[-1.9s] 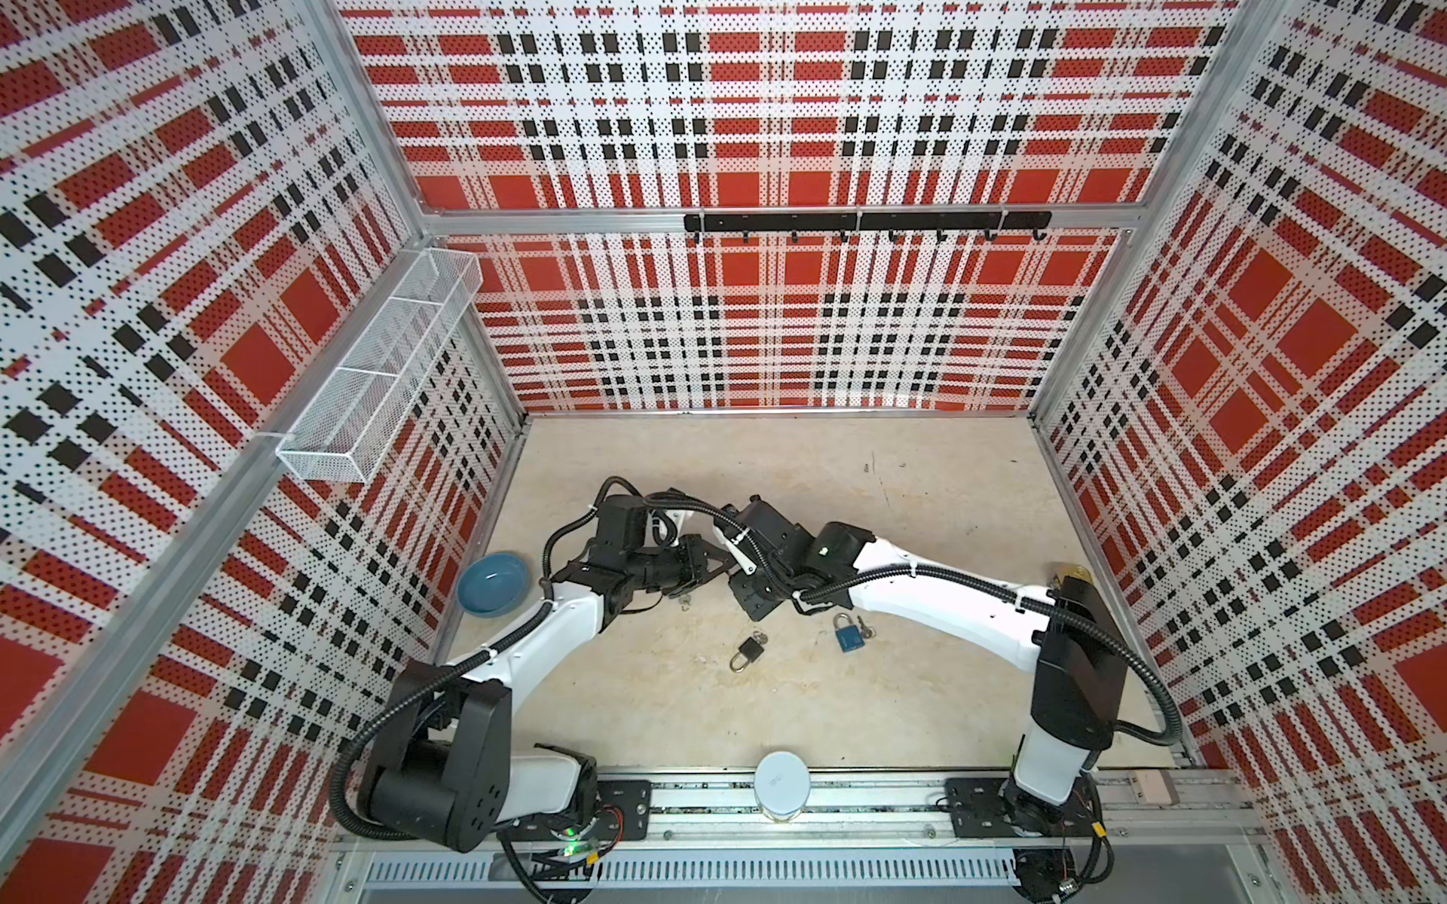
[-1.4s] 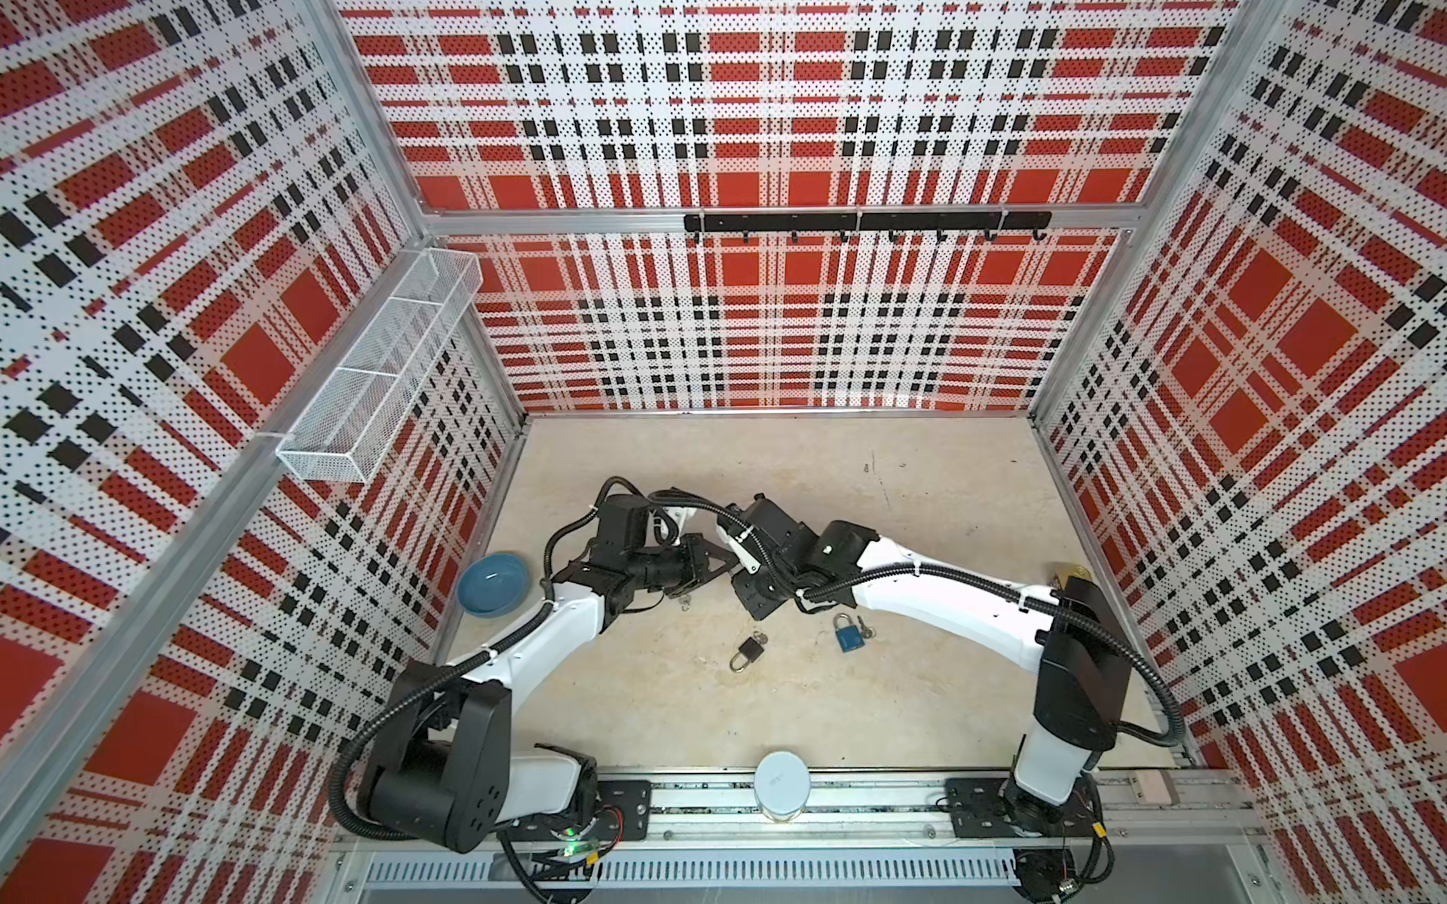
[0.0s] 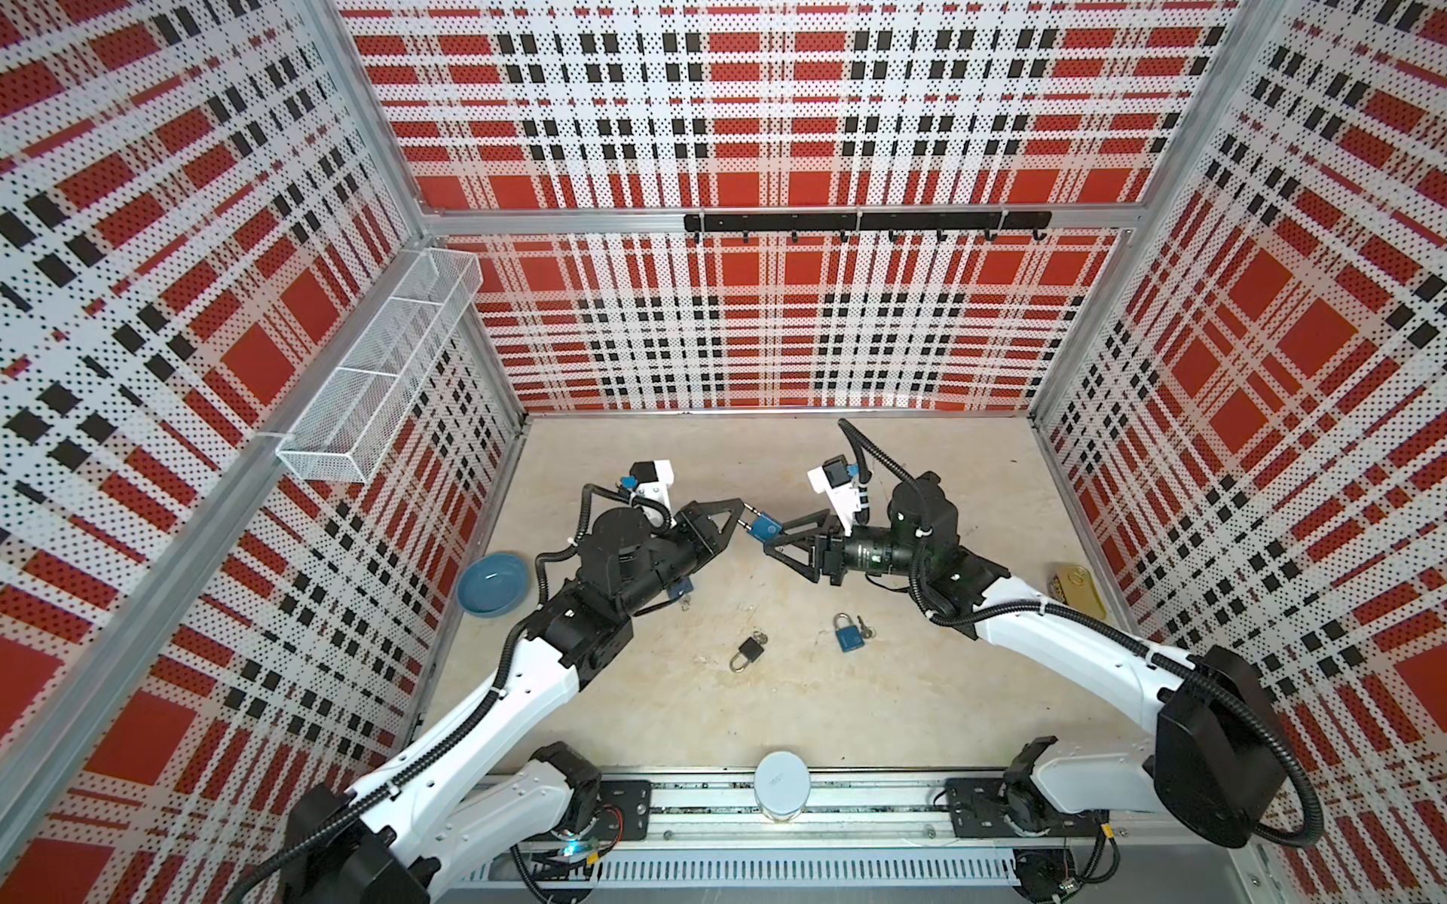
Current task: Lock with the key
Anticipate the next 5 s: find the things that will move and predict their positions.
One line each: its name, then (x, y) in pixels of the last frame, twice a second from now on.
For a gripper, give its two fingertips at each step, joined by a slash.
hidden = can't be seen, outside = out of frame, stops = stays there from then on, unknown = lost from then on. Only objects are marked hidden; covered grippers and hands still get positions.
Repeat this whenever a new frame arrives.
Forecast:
small silver key: hidden hidden hidden hidden hidden (787, 550) (787, 552) (787, 554) (787, 558) (788, 565) (793, 579)
robot's left gripper: (739, 505)/(740, 504) (739, 503)/(741, 501) (740, 502)/(741, 500) (742, 501)/(743, 499) (741, 501)/(743, 500) (746, 497)/(748, 497) (749, 502)/(751, 502) (749, 503)/(751, 503) (754, 507)/(755, 507) (753, 516)/(755, 516) (761, 530)/(768, 531)
robot's right gripper: (765, 547)/(773, 534) (757, 542)/(764, 532) (757, 538)/(759, 534) (758, 537)/(760, 534) (758, 541)/(759, 539) (758, 539)/(758, 538) (759, 542)/(759, 541) (759, 541)/(759, 541) (760, 545)/(760, 544) (761, 550)/(761, 550) (771, 571)/(772, 571)

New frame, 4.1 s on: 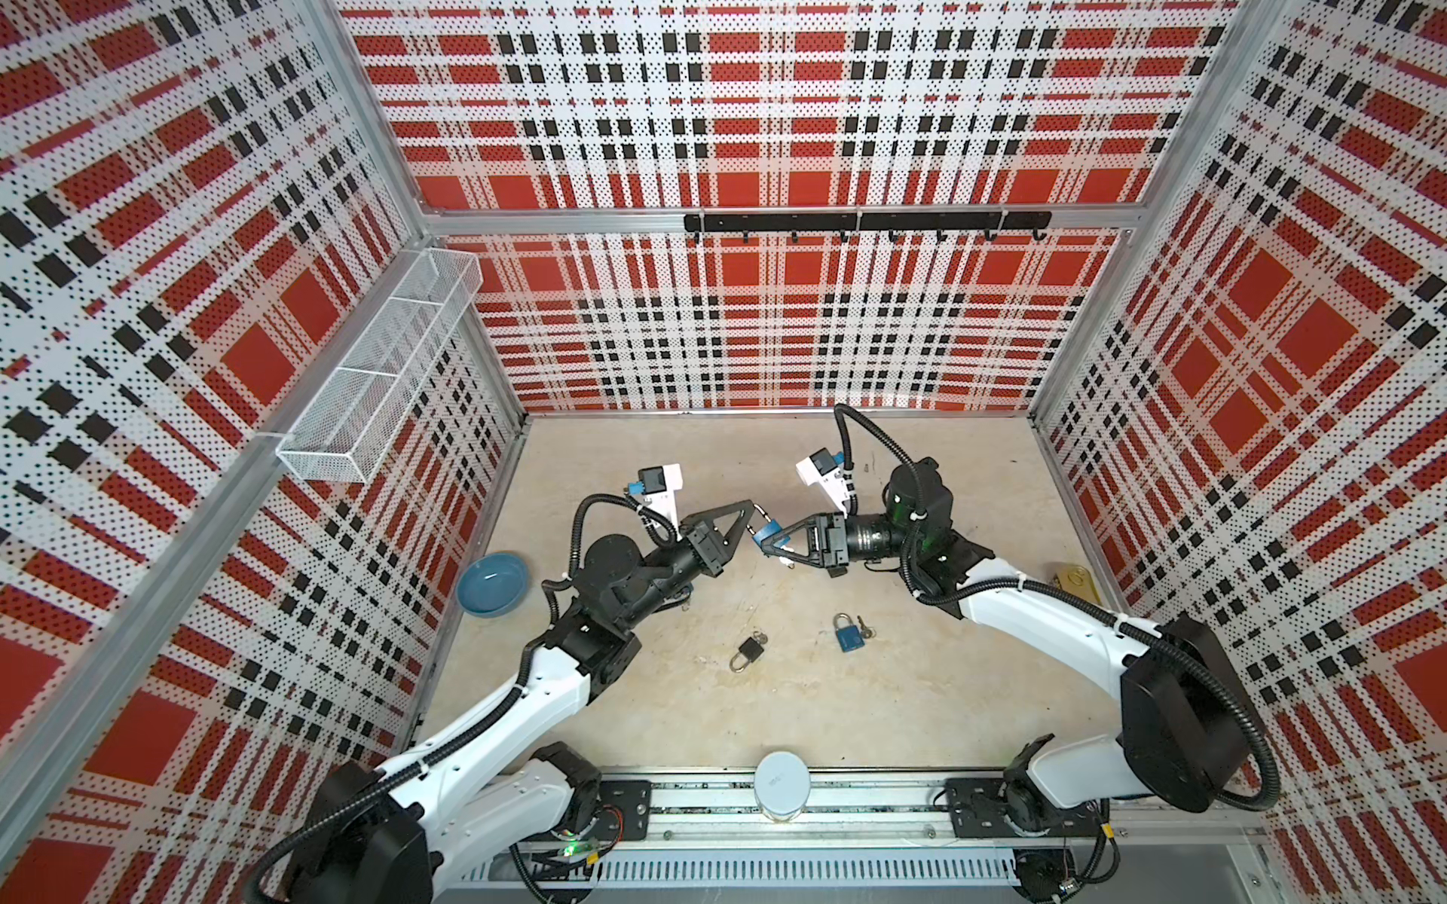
blue padlock: (766, 529) (769, 537) (775, 559) (781, 592) (782, 607) stops
small silver key: (787, 558) (788, 567) (796, 587) (810, 619) (814, 634) stops
robot's left gripper: (754, 512)/(756, 512) (753, 514)/(755, 514) (762, 539)/(770, 539) (760, 551)/(767, 551) (757, 573)/(763, 575) (762, 586)/(765, 587) stops
robot's right gripper: (760, 547)/(760, 547) (761, 551)/(761, 551) (775, 580)/(776, 579) (785, 621)/(787, 618) stops

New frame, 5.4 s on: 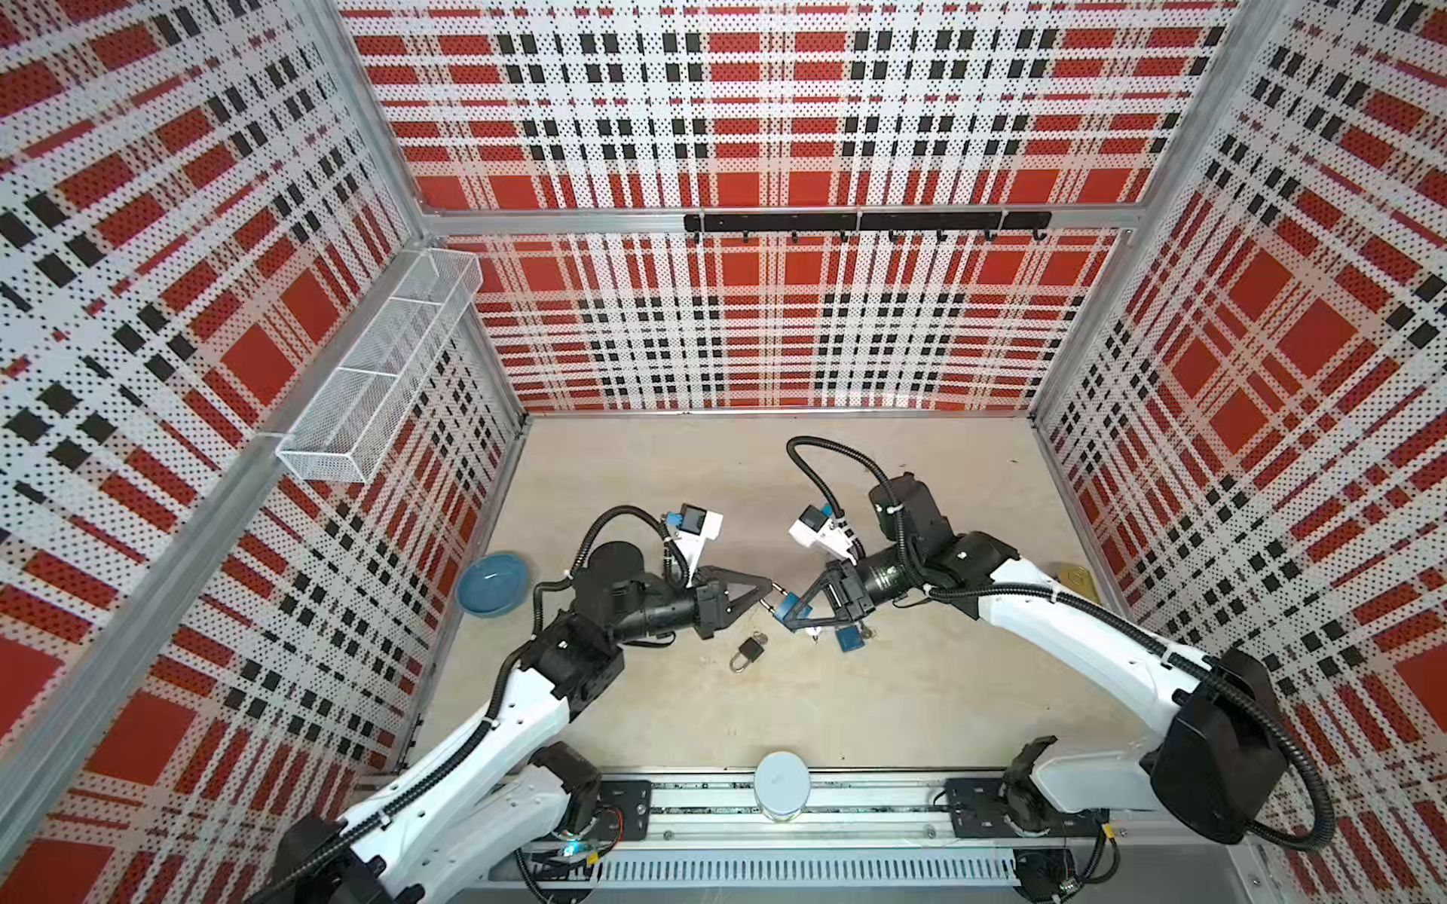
blue padlock: (785, 606) (789, 607) (794, 605) (790, 588) (781, 583) (778, 582) (774, 579) (779, 570) (803, 569) (794, 575) (785, 579)
small silver key: (809, 631) (813, 629) (816, 626) (812, 611) (802, 601) (798, 597) (804, 597) (825, 593) (840, 577) hidden hidden
robot's left gripper: (771, 588)/(772, 589) (781, 594)/(783, 595) (775, 589)/(777, 590) (770, 568)/(772, 569) (759, 559)/(761, 559) (758, 557)/(760, 557) (757, 565)/(758, 565) (745, 547)/(747, 547) (793, 552)/(794, 552) (791, 557)/(793, 557) (780, 562)/(781, 562)
robot's right gripper: (785, 624)/(786, 624) (791, 623)/(791, 624) (790, 621)/(791, 621) (783, 605)/(785, 600) (793, 602)/(795, 598) (795, 597)/(795, 597) (802, 600)/(802, 600) (828, 615)/(828, 615) (842, 579)/(843, 579) stops

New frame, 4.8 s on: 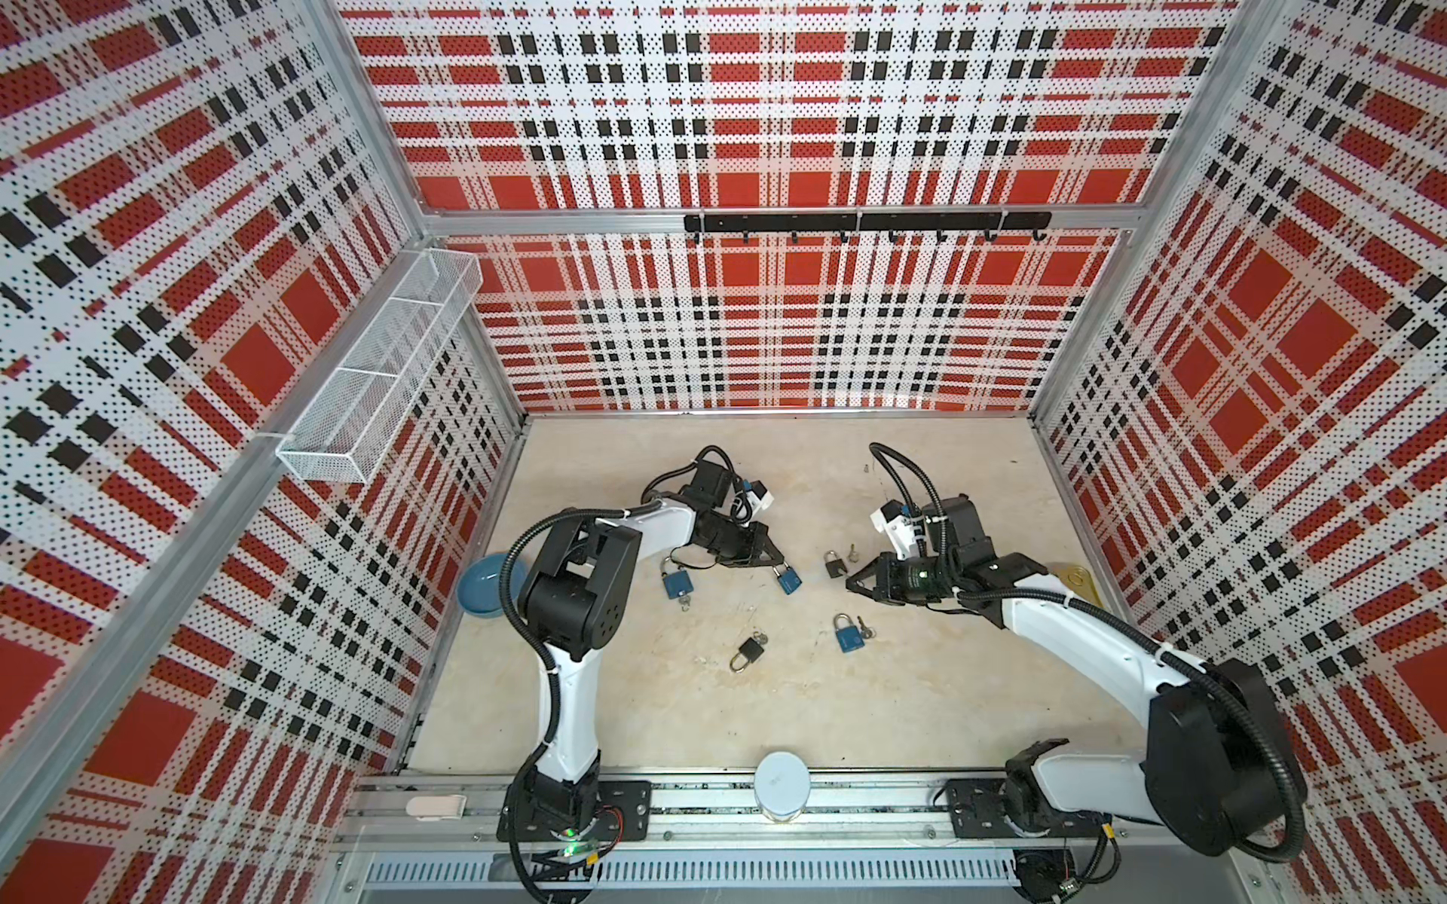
robot's left gripper: (781, 561)/(783, 561) (769, 564)/(779, 564) (763, 533)/(774, 532) (756, 515)/(768, 513) (748, 517)/(760, 515) (684, 539)/(699, 535) (654, 573)/(671, 567) (635, 568)/(652, 560) stops
robot's right gripper: (848, 583)/(849, 583) (823, 580)/(824, 580) (800, 566)/(801, 566) (793, 568)/(797, 568) (796, 570)/(807, 570) (779, 589)/(792, 584) (747, 626)/(754, 620) (740, 635)/(746, 630) (751, 654)/(758, 648) (759, 672)/(771, 659) (758, 676)/(772, 655)

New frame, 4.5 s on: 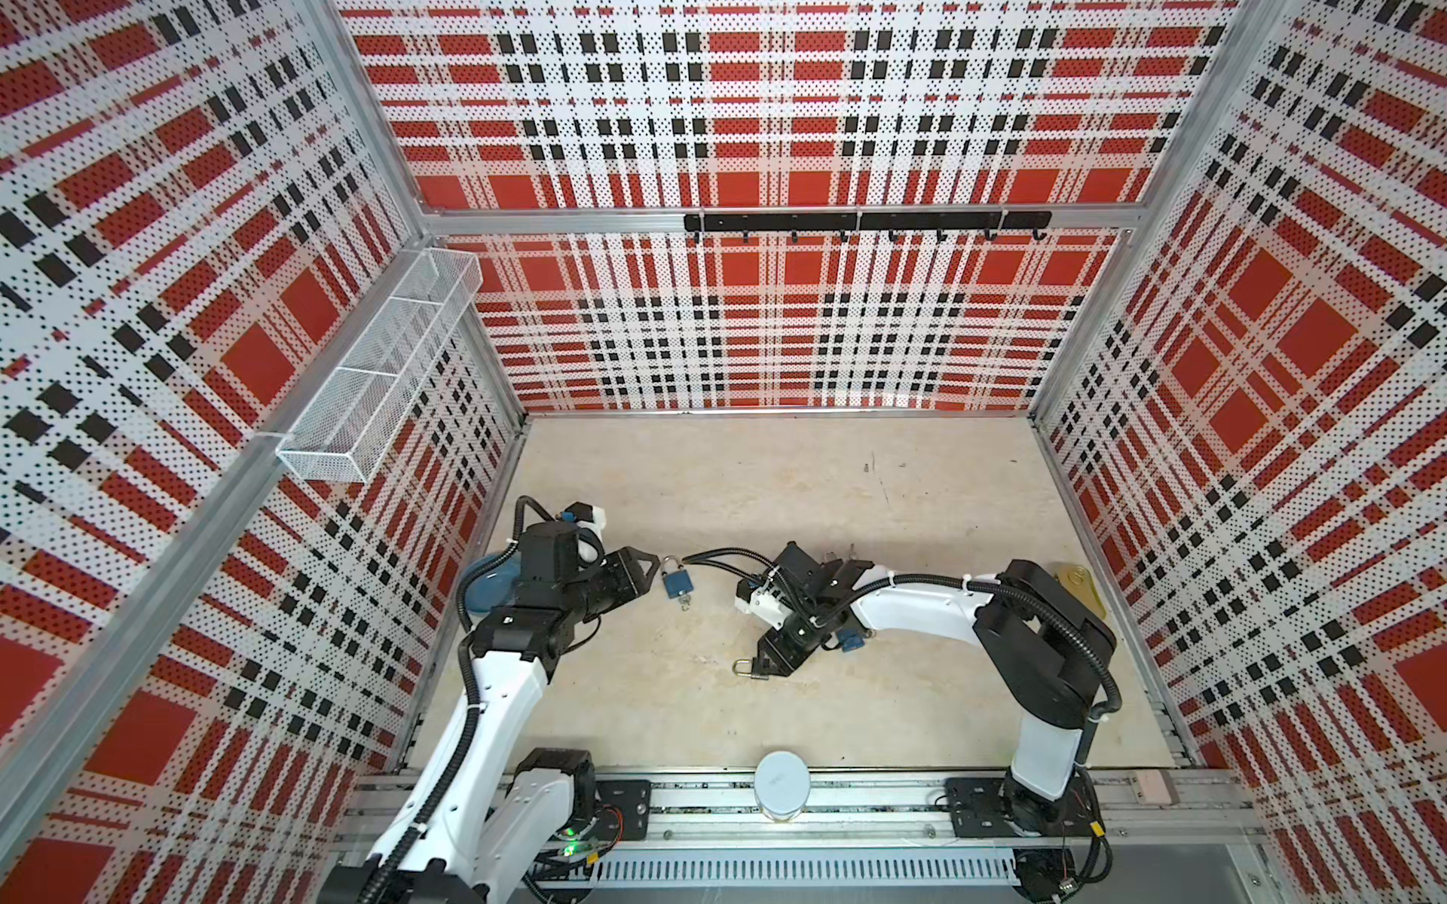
small black padlock: (753, 667) (753, 667) (753, 667) (753, 666) (753, 665) (753, 664) (753, 642) (753, 614) (753, 610) stops
robot's left gripper: (640, 570)/(657, 562) (640, 569)/(657, 561) (638, 568)/(654, 559) (636, 569)/(652, 559) (635, 568)/(651, 558) (634, 566)/(649, 556) (654, 570)/(668, 563) (697, 587)/(709, 582) (731, 593)/(743, 589) (741, 601)/(750, 598) (745, 603)/(749, 601)
robot's right gripper: (759, 672)/(771, 659) (758, 676)/(772, 655) (755, 684)/(767, 661) (753, 681)/(764, 660) (754, 681)/(764, 660) (756, 675)/(763, 660) (752, 652)/(760, 636) (757, 629)/(765, 614) stops

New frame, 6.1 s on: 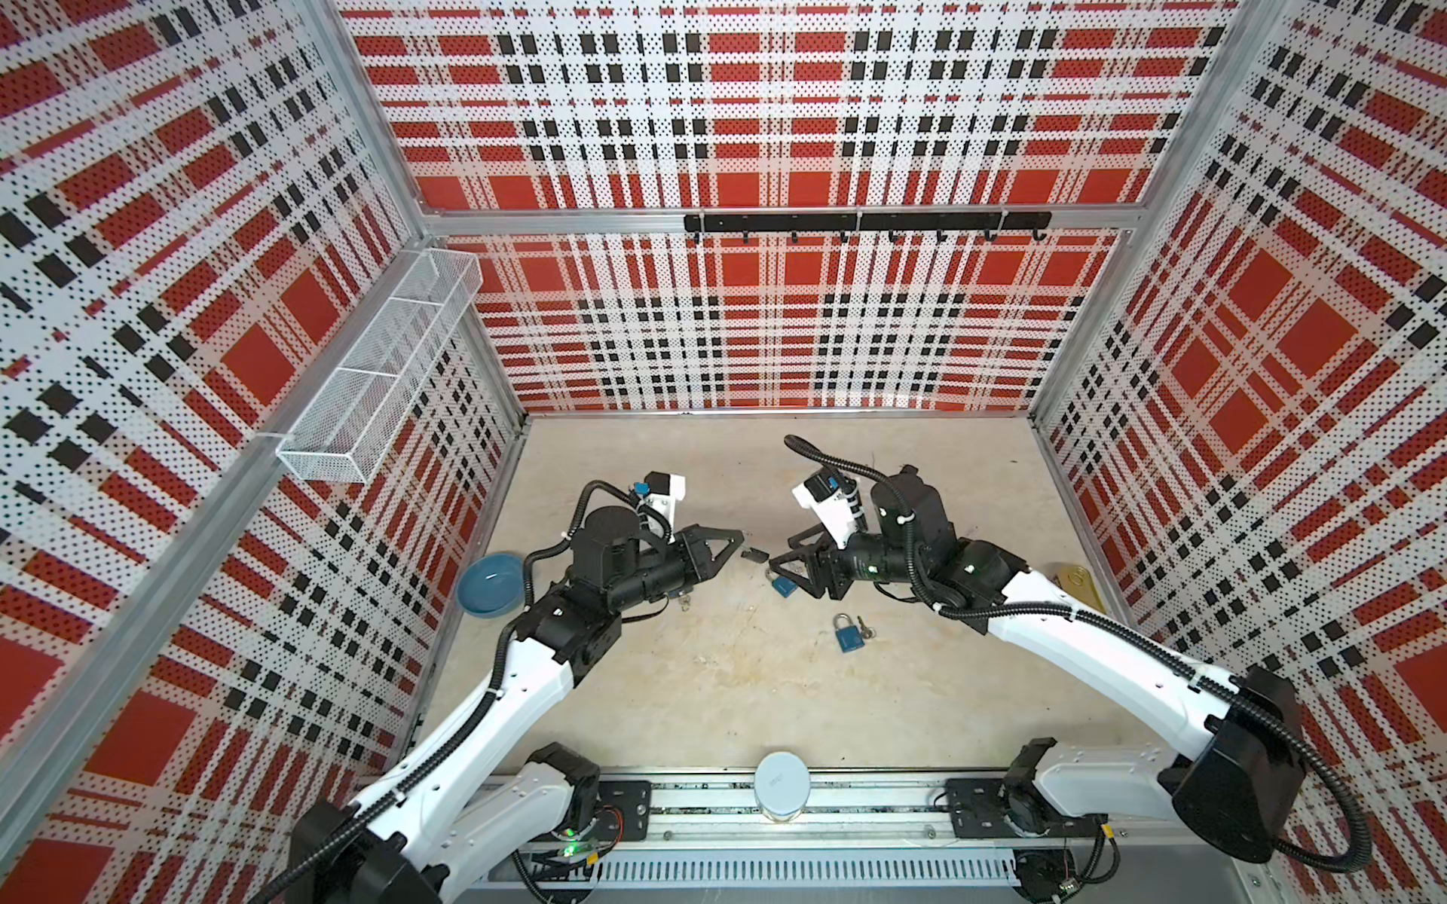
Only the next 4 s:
robot's right gripper: (773, 563)/(789, 544) (762, 550)/(771, 535) (759, 549)/(765, 539) stops

